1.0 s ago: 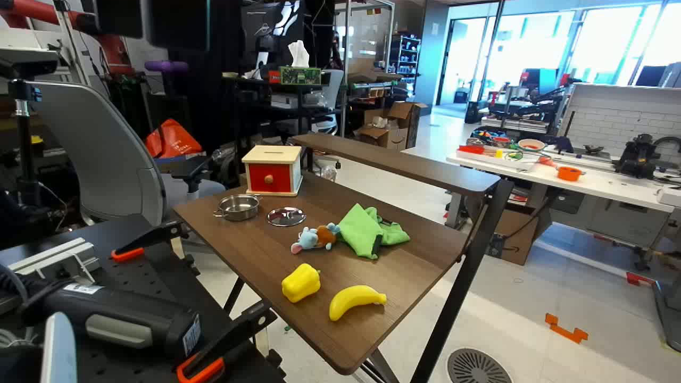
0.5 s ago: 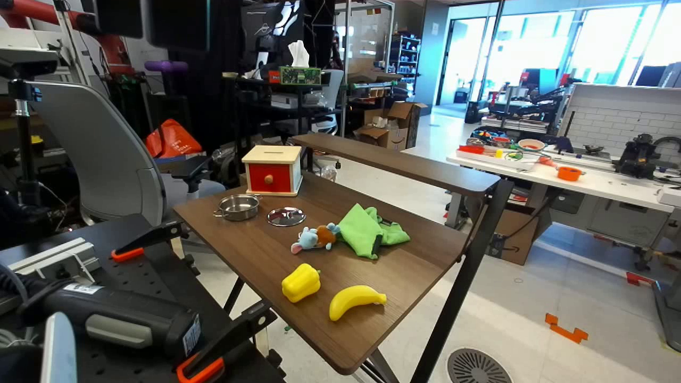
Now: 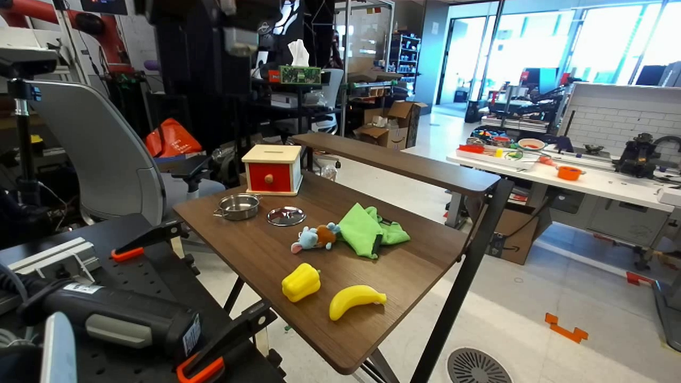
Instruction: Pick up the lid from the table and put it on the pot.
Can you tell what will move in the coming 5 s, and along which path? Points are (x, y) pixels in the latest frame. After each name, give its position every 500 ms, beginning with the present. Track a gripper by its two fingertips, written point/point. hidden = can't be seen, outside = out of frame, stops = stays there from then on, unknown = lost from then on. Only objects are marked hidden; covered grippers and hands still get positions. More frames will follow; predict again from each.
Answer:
gripper: (234, 95)/(179, 81) (275, 141)/(229, 132) (291, 176)/(250, 167) (292, 194)/(253, 187) (297, 194)/(261, 188) (300, 198)/(266, 192) (299, 209)/(266, 203) (297, 211)/(265, 206) (294, 217)/(276, 214) (292, 216)/(285, 215) (303, 217)/(296, 217)

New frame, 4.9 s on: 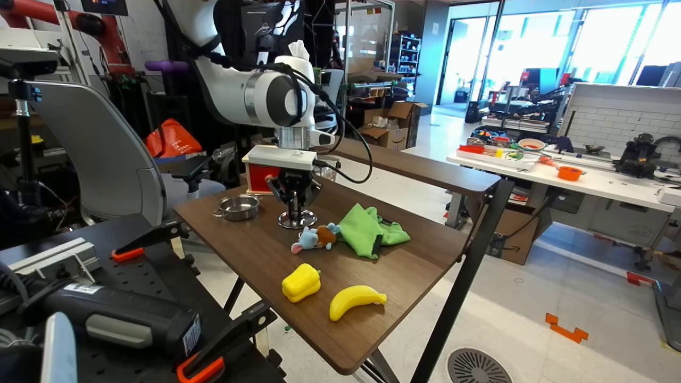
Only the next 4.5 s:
round steel pot lid: (297, 219) (301, 211) (292, 197) (278, 195) (264, 194) (253, 197) (243, 200) stops
gripper: (300, 218)/(293, 217) (305, 210)/(298, 210) (296, 197)/(289, 197) (278, 190)/(270, 190) (267, 192)/(259, 192) (259, 195)/(251, 195) (248, 198)/(240, 198) (246, 200)/(238, 200) (251, 199)/(233, 200) (263, 187)/(228, 189)

